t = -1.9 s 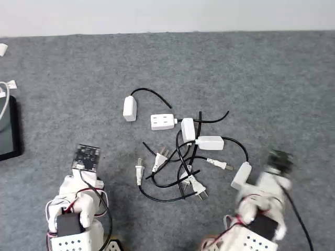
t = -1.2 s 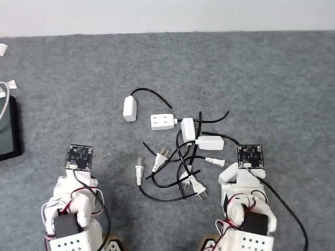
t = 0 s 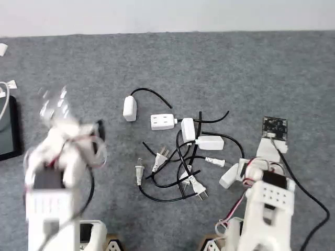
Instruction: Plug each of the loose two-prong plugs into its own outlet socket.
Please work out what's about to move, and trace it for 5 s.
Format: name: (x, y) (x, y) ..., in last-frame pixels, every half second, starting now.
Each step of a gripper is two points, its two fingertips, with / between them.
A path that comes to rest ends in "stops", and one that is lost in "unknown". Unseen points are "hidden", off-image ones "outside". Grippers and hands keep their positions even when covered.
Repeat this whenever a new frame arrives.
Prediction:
white outlet socket with black cord: (130, 109) (130, 109) (127, 100) (130, 101) (131, 102) hidden hidden (119, 86) (121, 82) (120, 73) (114, 99)
left gripper: (92, 122)/(100, 121) (121, 111)/(140, 111) (117, 109)/(131, 109) (114, 107)/(128, 107) (123, 103)/(145, 112) (120, 97)/(139, 110) (114, 96)/(130, 106) (108, 94)/(122, 100) (114, 87)/(130, 95) (112, 77)/(126, 83) (107, 104)/(121, 108)
right gripper: (244, 165)/(250, 167) (263, 168)/(269, 171) (266, 167)/(271, 169) (264, 166)/(269, 168) (263, 165)/(268, 167) (263, 166)/(268, 167) (263, 166)/(268, 167) (263, 166)/(268, 167) (260, 164)/(265, 166) stops

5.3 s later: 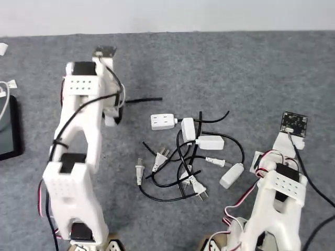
white outlet socket with black cord: (110, 115) (125, 148) (124, 148) (124, 148) (123, 147) (122, 152) (121, 157) (121, 158) (123, 158) (126, 158) (129, 158)
left gripper: (104, 121)/(118, 123) (117, 152)/(133, 154) (116, 152)/(134, 155) (115, 152)/(134, 157) (114, 152)/(135, 158) (113, 157)/(137, 165) (113, 161)/(140, 172) (113, 162)/(140, 171) (114, 161)/(140, 168) (118, 162)/(140, 166) (121, 162)/(140, 164)
right gripper: (260, 164)/(265, 166) (260, 164)/(265, 166) (260, 164)/(265, 166) (260, 164)/(265, 166) (260, 164)/(265, 166) (260, 164)/(265, 166) (260, 164)/(265, 166) (260, 164)/(265, 166) (259, 165)/(264, 166) (251, 168)/(257, 169) (243, 171)/(250, 171)

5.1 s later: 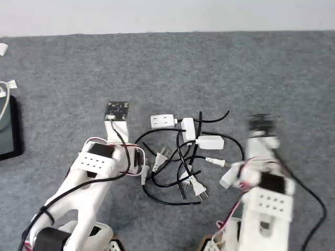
white two-prong plug with black cord: (197, 187) (197, 187) (197, 187) (197, 187) (197, 187) (197, 187) (199, 181) (200, 174) (198, 163) (177, 150) (156, 149)
left gripper: (121, 162)/(140, 163) (118, 162)/(135, 164) (118, 162)/(135, 164) (118, 162)/(135, 164) (118, 162)/(135, 164) (118, 162)/(135, 164) (118, 162)/(135, 164) (118, 162)/(135, 164) (118, 162)/(135, 167) (118, 160)/(141, 168) (110, 155)/(123, 157)
right gripper: (242, 172)/(248, 172) (193, 184)/(203, 179) (192, 188)/(206, 179) (192, 189)/(205, 180) (192, 189)/(203, 181) (193, 188)/(201, 182) (194, 181)/(202, 176) (196, 174)/(203, 170) (193, 162)/(201, 159) (170, 145)/(179, 142) (150, 144)/(157, 140)

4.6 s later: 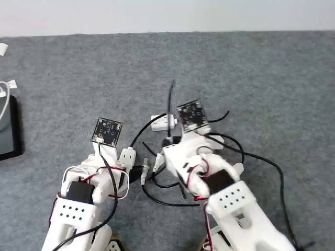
white two-prong plug with black cord: (173, 148) (151, 150) (151, 154) (147, 159) (142, 165) (142, 163) (140, 159) (135, 156) (130, 154) stops
left gripper: (118, 160)/(143, 168) (108, 154)/(118, 155) (111, 158)/(118, 160) (113, 168)/(119, 171) (115, 181)/(120, 185) (115, 185)/(120, 189) (104, 174)/(109, 176) (96, 166)/(102, 167) stops
right gripper: (165, 142)/(174, 140) (146, 145)/(153, 141) (144, 152)/(152, 146) (139, 159)/(147, 153) (134, 166)/(142, 159) (135, 164)/(143, 158) (134, 158)/(141, 152) (129, 153)/(137, 147) (124, 151)/(132, 145) stops

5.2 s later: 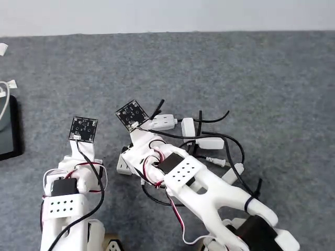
right gripper: (124, 152)/(132, 146) (126, 154)/(132, 147) (126, 154)/(132, 147) (126, 154)/(132, 147) (124, 155)/(130, 147) (124, 156)/(130, 149) (125, 157)/(131, 150) (125, 158)/(132, 151) stops

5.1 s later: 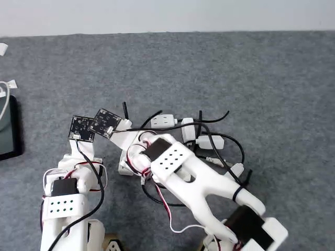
white outlet socket with black cord: (127, 162) (128, 163) (128, 163) (126, 164) (126, 165) (123, 169) (117, 174) (117, 163) (131, 149) (143, 143) (143, 139)
white two-prong plug with black cord: (129, 159) (130, 160) (129, 161) (127, 161) (126, 162) (124, 165) (118, 169) (120, 158) (133, 145) (151, 140) (155, 137)
left gripper: (95, 166)/(101, 167) (95, 166)/(101, 167) (91, 166)/(97, 167) (85, 167)/(91, 167) (73, 164)/(79, 164) (64, 162)/(70, 161) (59, 161)/(64, 159) stops
right gripper: (127, 159)/(131, 151) (127, 160)/(131, 152) (126, 161)/(130, 152) (124, 162)/(129, 153) (124, 163)/(128, 154) (121, 164)/(127, 157) (116, 166)/(124, 161) (118, 155)/(126, 151) (131, 141)/(140, 138) (151, 140)/(159, 136) (157, 138)/(165, 134)

